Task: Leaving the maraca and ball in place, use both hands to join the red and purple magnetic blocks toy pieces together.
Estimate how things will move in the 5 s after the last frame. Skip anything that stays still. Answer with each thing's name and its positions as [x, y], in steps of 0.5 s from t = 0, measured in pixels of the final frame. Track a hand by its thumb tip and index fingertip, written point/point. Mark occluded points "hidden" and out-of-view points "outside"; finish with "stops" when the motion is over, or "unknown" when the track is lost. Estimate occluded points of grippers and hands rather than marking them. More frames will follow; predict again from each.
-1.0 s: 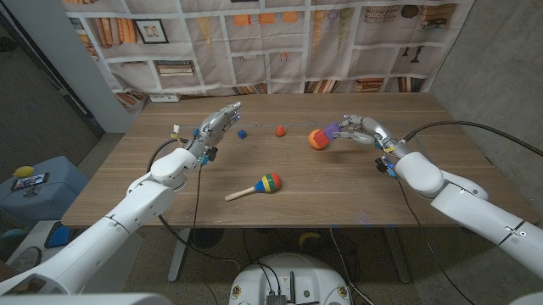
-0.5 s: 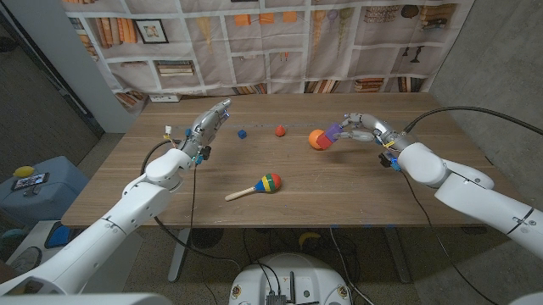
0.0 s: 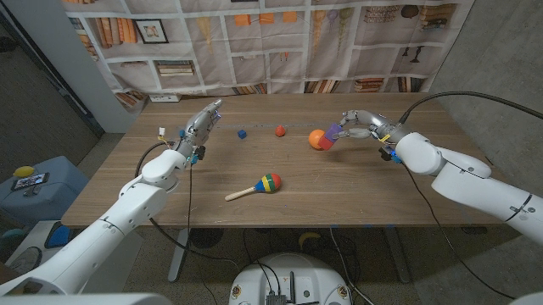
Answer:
red magnetic block: [326, 142] [327, 146] [327, 150] [327, 156] stops
purple magnetic block: [334, 132] [333, 135] [331, 139] [329, 144] [329, 147] stops
right hand: [334, 136]/[339, 125] [332, 139]/[336, 128] [329, 143]/[334, 131] [328, 148]/[333, 136] [328, 151]/[332, 138] [329, 153]/[331, 140] [329, 154]/[330, 139] [330, 155]/[329, 138] [329, 154]/[328, 136] [327, 152]/[327, 133] [327, 141]/[329, 122]

